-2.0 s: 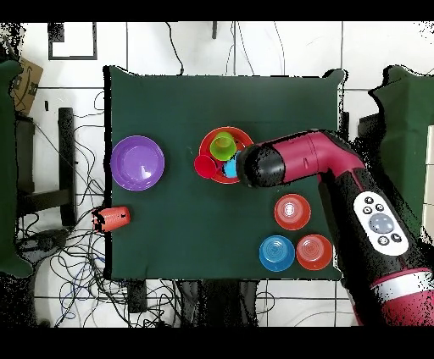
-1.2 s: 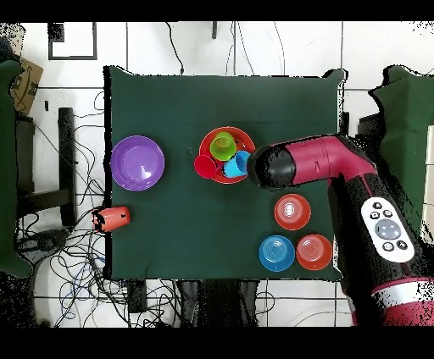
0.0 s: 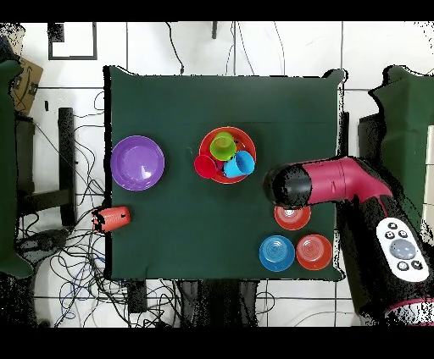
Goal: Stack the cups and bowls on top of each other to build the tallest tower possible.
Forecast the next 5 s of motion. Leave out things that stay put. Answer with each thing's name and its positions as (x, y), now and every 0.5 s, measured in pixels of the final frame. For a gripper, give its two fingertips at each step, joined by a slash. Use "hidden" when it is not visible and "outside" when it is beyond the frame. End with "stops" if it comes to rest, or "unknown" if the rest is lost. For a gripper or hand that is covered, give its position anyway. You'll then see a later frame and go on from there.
gripper: (282, 184)/(294, 178) (280, 198)/(292, 193) (283, 202)/(296, 197) (275, 193)/(287, 188) (265, 190)/(276, 185) (261, 193)/(272, 187) (260, 192)/(271, 187) stops

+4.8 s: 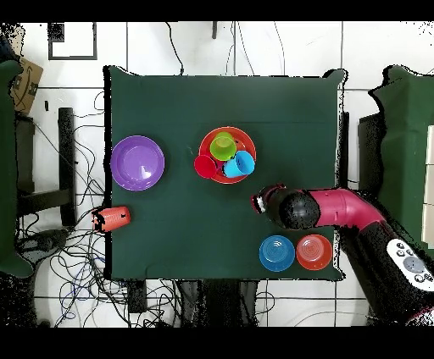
gripper: (256, 195)/(268, 190) (258, 193)/(270, 188) (262, 190)/(273, 184) (265, 193)/(277, 187) (267, 200)/(278, 193) (267, 204)/(277, 197) (268, 208)/(279, 201) (272, 210)/(282, 203) (274, 218)/(284, 211) (274, 223)/(284, 216) (278, 220)/(278, 220)

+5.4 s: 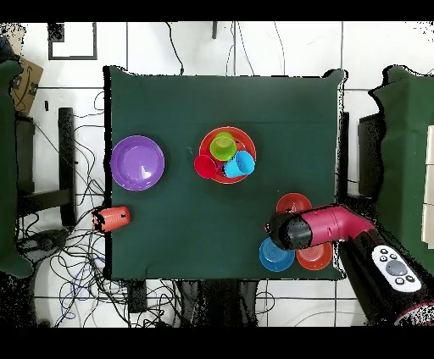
small orange bowl: (294, 211) (296, 201) (305, 183) (298, 169) (283, 162) (259, 158) (228, 156) (223, 151) (228, 140) (230, 130) (231, 131)
gripper: (278, 220)/(278, 220) (282, 211)/(282, 211) (291, 193)/(291, 193) (285, 182)/(285, 182) (272, 174)/(272, 174) (242, 171)/(242, 171) (213, 173)/(213, 173) (208, 172)/(208, 172) (212, 158)/(212, 158) (214, 147)/(214, 147) (215, 149)/(215, 149)

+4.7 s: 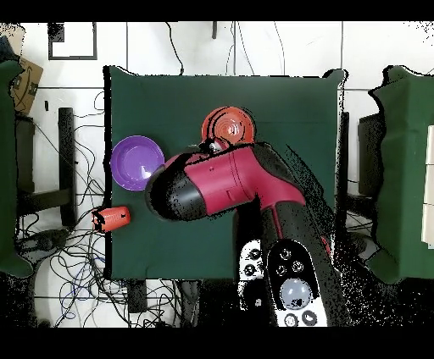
small orange bowl: (231, 128) (231, 133) (227, 140) (225, 139) (226, 139) (232, 141) (233, 142) (231, 144) (228, 146) (229, 149) (227, 150)
gripper: (214, 146)/(214, 146) (215, 152)/(215, 152) (213, 156)/(213, 156) (211, 155)/(211, 155) (214, 155)/(214, 155) (219, 157)/(219, 157) (220, 157)/(220, 157) (218, 160)/(218, 160) (217, 161)/(217, 161) (218, 163)/(218, 163) (215, 165)/(215, 165)

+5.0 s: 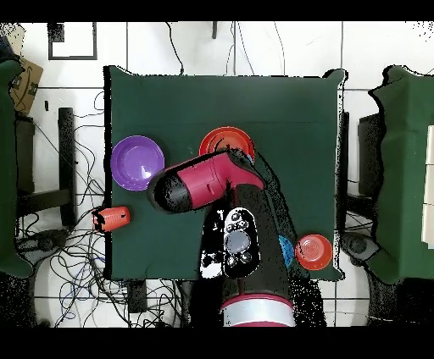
gripper: (215, 165)/(215, 165) (212, 165)/(212, 165) (211, 164)/(211, 164) (212, 161)/(212, 161) (211, 160)/(211, 160) (211, 160)/(211, 160) (205, 165)/(216, 157) (205, 165)/(216, 157) (204, 164)/(215, 156) (202, 160)/(214, 152) (197, 162)/(209, 154)

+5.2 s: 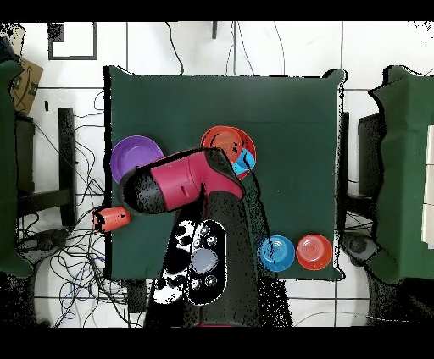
gripper: (194, 163)/(206, 155) (189, 170)/(202, 163) (192, 170)/(206, 163) (199, 166)/(213, 160) (190, 163)/(205, 157) (179, 159)/(195, 153) (178, 153)/(193, 148) (177, 152)/(191, 147) (169, 153)/(182, 147) (167, 158)/(180, 151) (167, 161)/(179, 155)

